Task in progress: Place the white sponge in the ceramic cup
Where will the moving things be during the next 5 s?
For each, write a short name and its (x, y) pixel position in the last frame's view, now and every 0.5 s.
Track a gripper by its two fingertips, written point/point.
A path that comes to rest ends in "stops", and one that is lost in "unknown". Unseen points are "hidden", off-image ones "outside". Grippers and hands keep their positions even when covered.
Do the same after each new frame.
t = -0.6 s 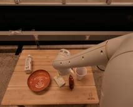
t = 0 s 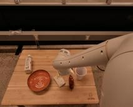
robot's right gripper: (58, 78)/(72, 73) (58, 78)/(72, 73) (58, 78)/(72, 73) (58, 78)/(72, 73) (56, 77)/(70, 72) (53, 80)/(66, 73) (53, 83)/(65, 76) (51, 85)/(63, 78) (51, 85)/(63, 78) (55, 82)/(60, 79) (58, 78)/(59, 78)

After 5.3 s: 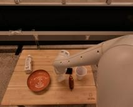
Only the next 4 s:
white sponge: (61, 77) (66, 70) (72, 66) (76, 65) (80, 66) (82, 68) (82, 69) (82, 70) (81, 71)
robot's right gripper: (59, 75)/(60, 74) (64, 68)/(65, 68) (72, 63)/(73, 63) (75, 62)/(76, 62) (79, 63)/(80, 63) (79, 65)/(85, 65) (75, 66)/(89, 66) (73, 66)/(87, 66) (73, 64)/(87, 64)

